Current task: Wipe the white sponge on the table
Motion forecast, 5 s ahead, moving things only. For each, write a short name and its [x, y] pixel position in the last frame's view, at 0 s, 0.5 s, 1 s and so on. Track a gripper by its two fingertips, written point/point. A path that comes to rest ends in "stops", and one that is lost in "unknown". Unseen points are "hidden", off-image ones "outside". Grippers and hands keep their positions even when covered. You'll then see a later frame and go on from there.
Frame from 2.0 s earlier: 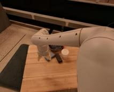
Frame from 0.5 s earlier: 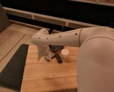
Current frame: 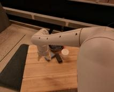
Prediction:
blue-gray sponge: [50, 57] [50, 57] [50, 57] [50, 57] [50, 57] [50, 57] [50, 57] [50, 57] [50, 57] [48, 57] [45, 58]
robot's right gripper: [39, 60]/[51, 59] [43, 54]/[53, 52] [44, 51]/[54, 49] [41, 53]/[50, 50] [38, 55]/[47, 53] [38, 57]/[47, 54] [39, 57]/[47, 54] [40, 58]/[47, 54] [41, 58]/[49, 55] [41, 60]/[48, 56] [41, 59]/[46, 56]

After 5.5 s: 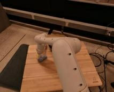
blue-gray sponge: [42, 59] [44, 60] [46, 61] [49, 59] [45, 57] [42, 60] [47, 63] [50, 58] [47, 57] stops
robot's right gripper: [40, 58]/[40, 58] [34, 61]/[34, 61] [40, 63]/[40, 63] [45, 59]/[46, 59] [41, 57]/[42, 56] [38, 60]/[39, 60] [43, 63]/[43, 63] [46, 58]/[47, 58] [41, 58]/[45, 56] stops

